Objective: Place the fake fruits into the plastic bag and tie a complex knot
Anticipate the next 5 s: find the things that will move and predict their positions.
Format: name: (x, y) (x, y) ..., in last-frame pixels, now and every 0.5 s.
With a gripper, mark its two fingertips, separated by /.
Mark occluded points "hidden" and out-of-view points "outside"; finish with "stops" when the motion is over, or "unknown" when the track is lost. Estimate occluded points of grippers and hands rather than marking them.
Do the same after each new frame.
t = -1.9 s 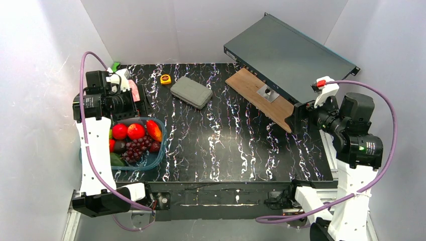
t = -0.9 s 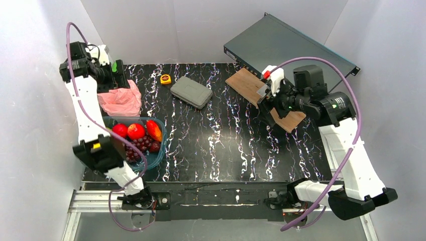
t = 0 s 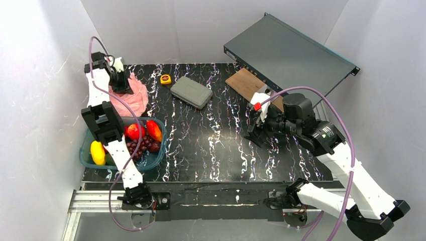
pink plastic bag: (126, 97) (180, 102) (196, 104) (207, 101) (206, 108) (207, 120) (210, 145) (216, 152) (217, 160) (230, 178) (229, 174)
robot's left gripper: (134, 93)/(134, 93) (183, 94)/(183, 94) (207, 102)/(207, 102) (163, 85)/(163, 85) (172, 103)/(182, 113) (174, 109)/(174, 109) (164, 105)/(164, 105) (176, 136)/(176, 136) (181, 135)/(181, 135) (175, 152)/(175, 152) (175, 133)/(181, 150)
robot's right gripper: (244, 136)/(254, 116) (227, 128)/(236, 107) (204, 123)/(208, 116) (234, 112)/(234, 112) (235, 117)/(235, 117) (241, 118)/(241, 118) (246, 137)/(247, 134) (243, 161)/(245, 138) (215, 136)/(219, 113) (212, 164)/(210, 148) (217, 171)/(216, 155)

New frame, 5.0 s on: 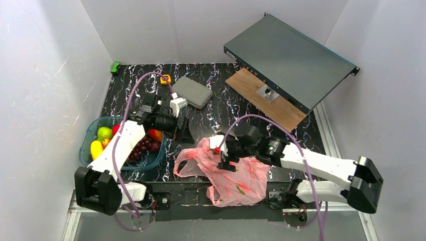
pink plastic bag: (229, 174) (231, 172) (231, 170) (231, 170) (229, 160) (228, 153) (223, 153) (219, 156) (217, 155) (216, 152) (213, 151)
robot's left gripper: (185, 135)/(195, 142) (201, 156)/(201, 156) (207, 147)/(207, 147) (209, 146)/(209, 146) (186, 143)/(186, 143) (185, 142)/(185, 142) (183, 141)/(183, 141) (183, 139)/(183, 139) (184, 135)/(184, 135) (176, 132)/(178, 140) (202, 108)/(205, 131)
robot's right gripper: (217, 167)/(216, 147) (229, 154)/(235, 135) (227, 151)/(232, 131) (226, 149)/(226, 148) (250, 132)/(250, 132) (248, 129)/(249, 128) (238, 140)/(244, 119) (240, 134)/(245, 113) (234, 136)/(233, 127) (244, 124)/(244, 124) (231, 126)/(231, 126)

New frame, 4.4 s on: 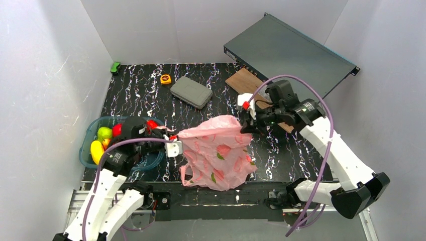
pink plastic bag: (216, 152) (214, 151) (211, 151) (209, 151) (206, 150) (202, 146) (201, 140) (205, 134) (211, 130) (216, 125) (213, 121)
robot's left gripper: (179, 132)/(179, 132) (178, 103)/(184, 126) (212, 116)/(215, 131) (204, 133)/(204, 133) (191, 123)/(191, 123) (202, 119)/(203, 139) (184, 95)/(192, 101) (163, 109)/(178, 123) (184, 147)/(188, 166) (197, 151)/(198, 158) (174, 161)/(174, 161)
robot's right gripper: (241, 131)/(241, 131) (239, 123)/(239, 123) (229, 125)/(229, 124) (246, 157)/(250, 135) (252, 147)/(252, 147) (247, 145)/(247, 145) (244, 153)/(244, 153) (235, 136)/(235, 136) (232, 132)/(232, 132) (232, 134)/(232, 134) (244, 127)/(244, 127)

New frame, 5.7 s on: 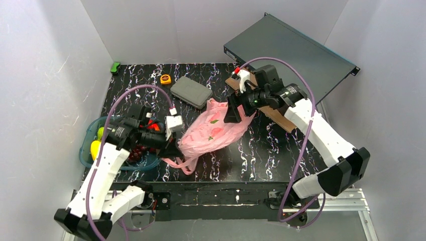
pink plastic bag: (212, 132) (215, 131) (203, 138) (199, 125) (192, 118) (193, 121) (198, 124) (202, 127) (207, 139) (208, 144) (208, 146)
robot's left gripper: (184, 154)/(184, 154) (195, 138)/(195, 138) (175, 141)/(175, 141) (188, 118)/(188, 118) (192, 112)/(192, 112) (194, 112)/(194, 111) (194, 111)/(194, 109) (162, 97)/(166, 94) (199, 126)/(200, 126) (190, 134)/(199, 137) (170, 146)/(184, 155)
robot's right gripper: (224, 121)/(236, 112) (232, 123)/(242, 106) (239, 114)/(251, 99) (216, 144)/(220, 118) (190, 145)/(193, 121) (192, 131)/(192, 129) (191, 135)/(191, 135) (206, 110)/(206, 110) (204, 118)/(204, 118) (208, 121)/(208, 121) (250, 124)/(250, 124)

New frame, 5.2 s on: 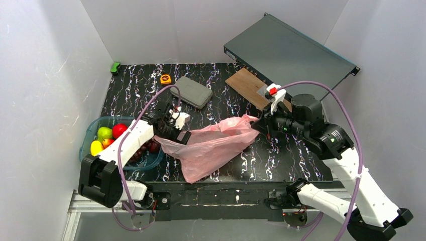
pink plastic bag: (208, 146) (211, 145) (214, 142) (214, 140) (216, 144) (218, 155) (219, 159) (218, 150) (218, 145) (221, 146) (223, 147)
robot's left gripper: (170, 146)/(184, 155) (190, 142)/(191, 143) (192, 141)/(192, 141) (192, 139)/(192, 139) (188, 141)/(188, 141) (191, 141)/(191, 141) (192, 143)/(192, 143) (187, 146)/(187, 146) (200, 121)/(201, 143) (195, 113)/(199, 133) (209, 136)/(208, 154)
robot's right gripper: (251, 126)/(251, 126) (246, 128)/(261, 114) (245, 118)/(258, 97) (231, 131)/(236, 109) (247, 133)/(253, 109) (226, 141)/(228, 117) (223, 149)/(226, 123) (242, 137)/(242, 137) (231, 146)/(231, 146) (241, 154)/(241, 154) (236, 152)/(236, 152)

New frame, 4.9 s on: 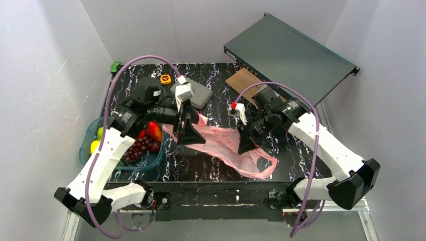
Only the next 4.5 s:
pink plastic bag: (223, 146) (221, 149) (221, 151) (223, 149) (216, 148) (213, 156) (214, 154) (215, 144) (211, 138) (209, 137)
robot's left gripper: (204, 124)/(205, 141) (195, 131)/(200, 147) (194, 133)/(194, 157) (205, 165)/(203, 171) (190, 183)/(189, 183) (204, 142)/(205, 163) (193, 140)/(193, 140) (192, 130)/(192, 130) (166, 108)/(178, 105) (138, 130)/(151, 123)
robot's right gripper: (238, 153)/(238, 153) (239, 151)/(239, 151) (240, 152)/(240, 152) (238, 148)/(238, 148) (237, 124)/(237, 124) (233, 135)/(233, 135) (240, 142)/(240, 142) (238, 139)/(238, 139) (234, 139)/(234, 139) (232, 137)/(232, 137)

